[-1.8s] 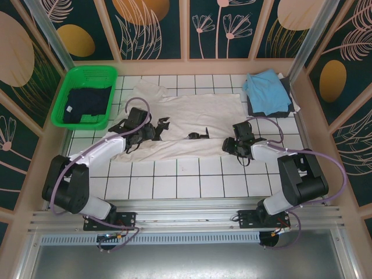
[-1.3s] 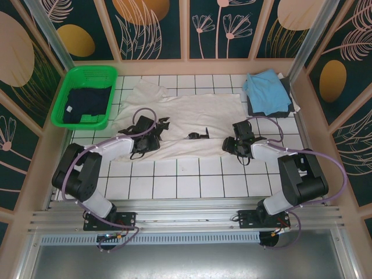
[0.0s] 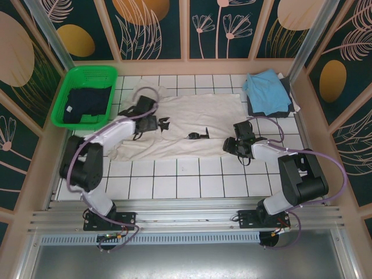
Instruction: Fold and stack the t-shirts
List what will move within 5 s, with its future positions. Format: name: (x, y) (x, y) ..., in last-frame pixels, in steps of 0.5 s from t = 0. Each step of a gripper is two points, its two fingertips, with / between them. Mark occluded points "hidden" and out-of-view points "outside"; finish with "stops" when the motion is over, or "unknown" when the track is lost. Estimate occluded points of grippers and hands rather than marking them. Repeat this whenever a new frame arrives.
robot's left gripper: (139, 125)/(151, 124) (122, 142)/(131, 138) (133, 130)/(133, 130) (118, 146)/(127, 143) (116, 132)/(125, 128) (123, 140)/(124, 140) (127, 120)/(127, 119) (123, 125)/(124, 125) (112, 136)/(120, 132) (105, 148)/(115, 142) (104, 150)/(114, 143)
robot's right gripper: (227, 146)/(235, 149) (226, 146)/(234, 149) (227, 146)/(235, 149) (227, 146)/(235, 149) (227, 147)/(236, 150) (228, 147)/(236, 149) (228, 147)/(236, 149) (227, 143)/(235, 146) (175, 122)/(183, 121) (151, 126)/(157, 125) (150, 129)/(155, 127)

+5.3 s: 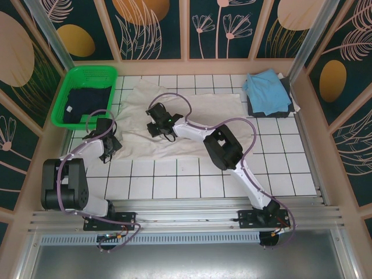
robot's left gripper: (104, 153)/(114, 146) (107, 155)/(115, 150) (109, 153)/(114, 149) (109, 151)/(113, 149) (108, 152)/(113, 148) (114, 151)/(114, 151) (110, 153)/(111, 153) (104, 143)/(110, 137) (135, 120)/(142, 117) (143, 120)/(143, 120) (138, 114)/(138, 114)
robot's right gripper: (152, 129)/(154, 128) (153, 124)/(154, 124) (168, 122)/(168, 122) (169, 124)/(174, 123) (193, 130)/(201, 130) (216, 149)/(224, 151) (225, 151)/(232, 154) (226, 143)/(234, 146) (231, 147)/(239, 151) (236, 148)/(243, 153) (237, 149)/(244, 153)

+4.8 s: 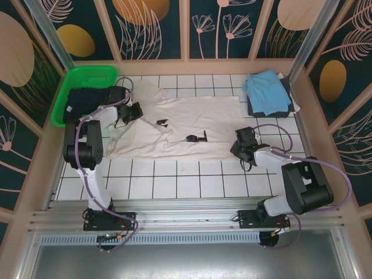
white t-shirt with black print: (177, 126) (177, 126) (177, 126) (177, 126) (177, 126) (177, 125) (177, 125) (177, 125) (176, 126) (170, 129) (171, 130)
robot's left gripper: (140, 114)/(140, 114) (130, 119)/(133, 117) (126, 116)/(132, 113) (134, 120)/(134, 120) (136, 117)/(136, 117) (138, 108)/(138, 108) (137, 110)/(139, 109) (123, 124)/(130, 120) (114, 145)/(117, 143) (109, 152)/(116, 147) (116, 153)/(122, 149)
robot's right gripper: (236, 148)/(244, 153) (237, 149)/(245, 153) (203, 129)/(212, 132) (162, 128)/(170, 128) (163, 130)/(168, 130) (168, 122)/(168, 122) (170, 121)/(170, 121) (179, 128)/(186, 127) (211, 154)/(218, 155) (223, 152)/(231, 155) (234, 149)/(242, 152)

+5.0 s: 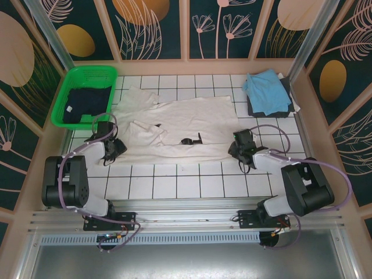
white t-shirt with black print: (171, 130) (171, 131) (171, 131) (171, 131) (172, 132) (173, 132) (173, 133) (174, 134) (175, 136) (176, 142) (176, 145)
robot's left gripper: (116, 153)/(122, 149) (110, 150)/(126, 138) (122, 92)/(135, 85) (127, 93)/(139, 88) (127, 97)/(138, 91) (134, 93)/(142, 89) (138, 91)/(138, 91) (133, 83)/(133, 83) (122, 96)/(122, 96) (115, 119)/(115, 119) (116, 138)/(116, 138)
robot's right gripper: (234, 149)/(241, 152) (239, 138)/(246, 142) (222, 96)/(231, 100) (225, 95)/(231, 97) (236, 109)/(236, 109) (237, 106)/(237, 106) (236, 105)/(236, 105) (236, 101)/(236, 101) (239, 108)/(239, 108) (247, 120)/(247, 120) (243, 140)/(243, 140)

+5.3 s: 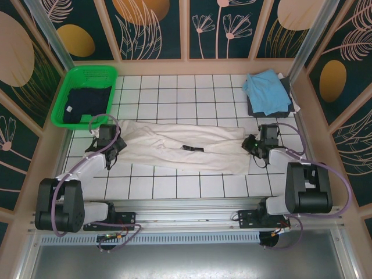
white t-shirt with black print: (176, 146) (179, 145) (181, 144) (183, 143) (185, 143) (186, 145) stops
robot's left gripper: (115, 143)/(115, 143) (112, 150)/(114, 148) (105, 149)/(113, 142) (117, 140)/(127, 134) (132, 141)/(138, 139) (133, 143)/(133, 143) (129, 147)/(136, 144) (148, 137)/(151, 137) (149, 137)/(149, 137) (153, 144)/(153, 144) (169, 154)/(169, 153)
robot's right gripper: (245, 143)/(245, 144) (245, 143)/(250, 147) (231, 141)/(236, 144) (240, 129)/(245, 131) (230, 128)/(236, 130) (228, 128)/(233, 130) (219, 130)/(225, 132) (220, 137)/(226, 138) stops

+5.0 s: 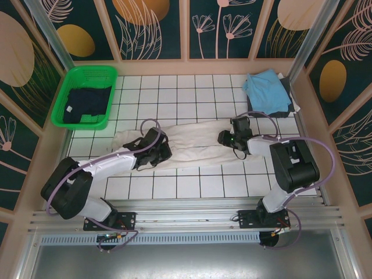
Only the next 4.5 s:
white t-shirt with black print: (187, 146) (187, 146) (188, 144) (191, 141) (195, 139) (192, 139) (184, 139) stops
robot's left gripper: (168, 153)/(168, 153) (161, 159)/(169, 154) (146, 139)/(153, 135) (170, 102)/(178, 100) (182, 96)/(190, 95) (187, 94)/(195, 92) (174, 77)/(184, 75) (145, 123)/(157, 119) (146, 190)/(155, 187) (151, 192)/(159, 190)
robot's right gripper: (221, 138)/(226, 139) (220, 137)/(226, 138) (225, 137)/(231, 139) (216, 159)/(224, 161) (197, 167)/(205, 166) (179, 161)/(187, 161) (173, 168)/(180, 167) (182, 162)/(196, 161) (202, 184)/(215, 184) (203, 187)/(215, 187)

